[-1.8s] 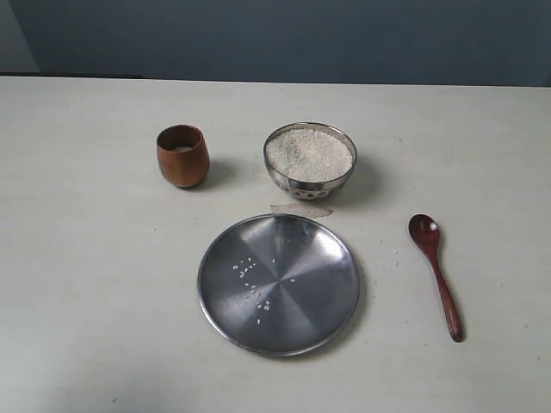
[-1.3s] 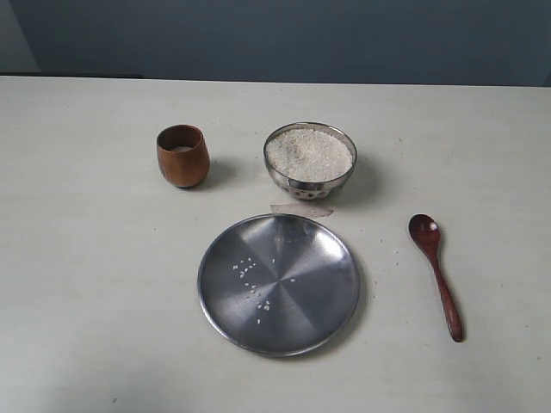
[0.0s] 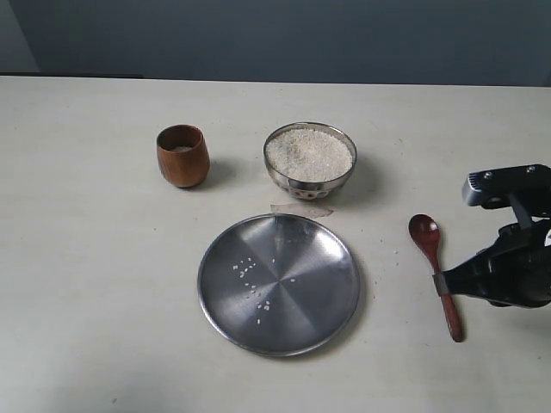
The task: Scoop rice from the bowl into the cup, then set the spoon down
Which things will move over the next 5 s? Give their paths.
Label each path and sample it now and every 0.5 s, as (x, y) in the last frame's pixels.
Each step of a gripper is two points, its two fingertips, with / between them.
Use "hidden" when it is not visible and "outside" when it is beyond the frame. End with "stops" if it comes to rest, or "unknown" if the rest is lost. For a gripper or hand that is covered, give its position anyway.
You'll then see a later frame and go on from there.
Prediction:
robot's right gripper: (469, 284)/(469, 284) (461, 274)/(461, 274) (456, 273)/(456, 273) (461, 282)/(461, 282) (445, 302)/(471, 297) (444, 307)/(469, 303) (443, 318)/(469, 313) (441, 312)/(467, 308) (443, 309)/(456, 307) (441, 307)/(454, 305) (437, 307)/(460, 304)

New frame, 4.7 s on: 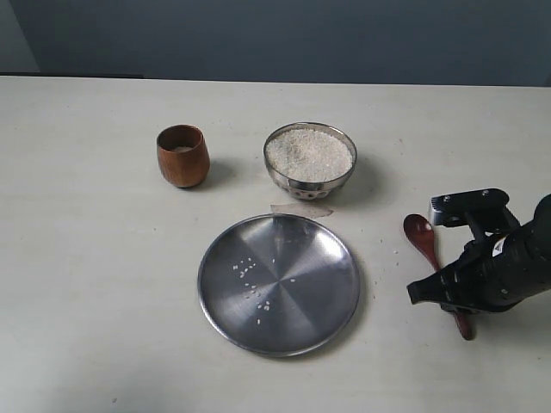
dark red wooden spoon: (437, 271) (438, 275) (438, 275) (438, 275) (438, 275) (434, 244) (448, 127) (426, 98) hidden hidden hidden
robot's right gripper: (441, 306)/(454, 304) (436, 303)/(463, 299) (452, 324)/(481, 322) (453, 307)/(478, 304) (450, 327)/(478, 323) (445, 290)/(460, 288) (473, 161)/(488, 154) (454, 139)/(465, 125) (427, 146)/(434, 131) (389, 154)/(393, 139) (386, 167)/(388, 153)

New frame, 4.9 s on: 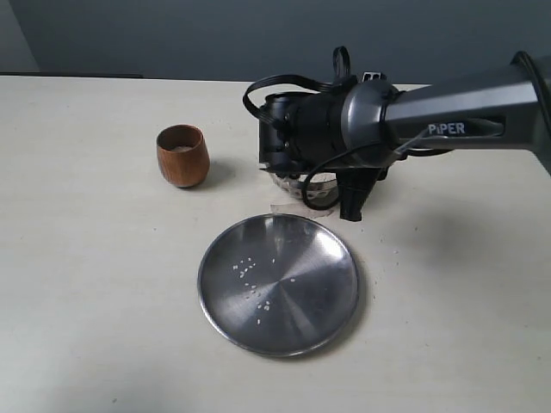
dark red wooden spoon: hidden (347, 157) (342, 165) (339, 168) (336, 170) (334, 168) (337, 165) (329, 168) (320, 161) (314, 150) (274, 137)
robot's right gripper: (386, 166)/(388, 152) (385, 177)/(388, 163) (373, 199)/(378, 185) (359, 206)/(368, 195) (350, 213)/(360, 203) (361, 201)/(371, 190) (369, 195)/(379, 184) (357, 203)/(367, 193) (352, 212)/(364, 205) (327, 187)/(340, 181) (275, 158)/(288, 152)

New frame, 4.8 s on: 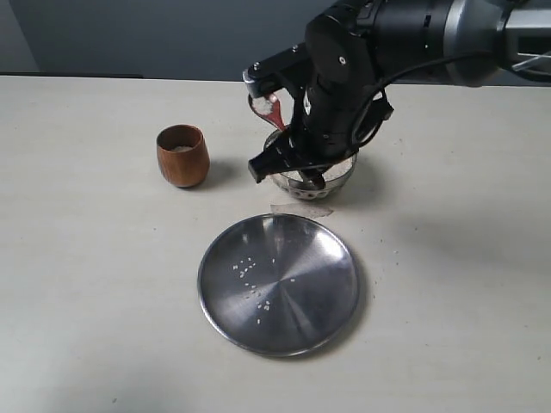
dark red wooden spoon: (288, 139) (252, 134) (229, 132) (226, 133) hidden hidden hidden hidden hidden (232, 125) (255, 162)
robot's right gripper: (301, 176)/(314, 170) (254, 165)/(266, 157) (251, 166)/(261, 157) (244, 167)/(253, 157) (255, 162)/(261, 149) (260, 157)/(265, 145) (262, 153)/(265, 140) (267, 150)/(270, 136) (264, 150)/(267, 136) (251, 150)/(260, 139) (272, 186)/(284, 175)

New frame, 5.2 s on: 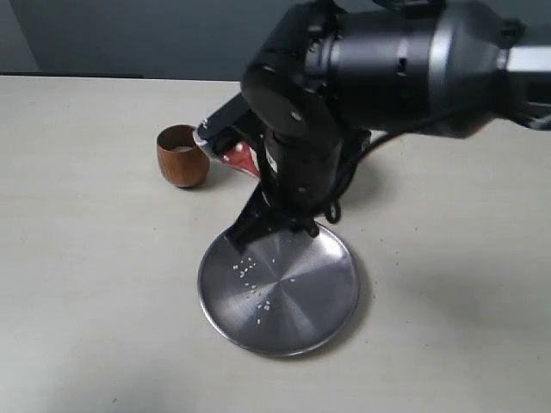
dark red wooden spoon: (270, 187) (295, 292) (268, 269) (269, 274) stops
robot's right gripper: (288, 222)/(300, 211) (323, 342)/(335, 331) (291, 323)/(304, 313) (289, 328)/(301, 319) (281, 326)/(304, 310) (376, 201)/(390, 193) (498, 168)/(498, 168) outside outside outside outside

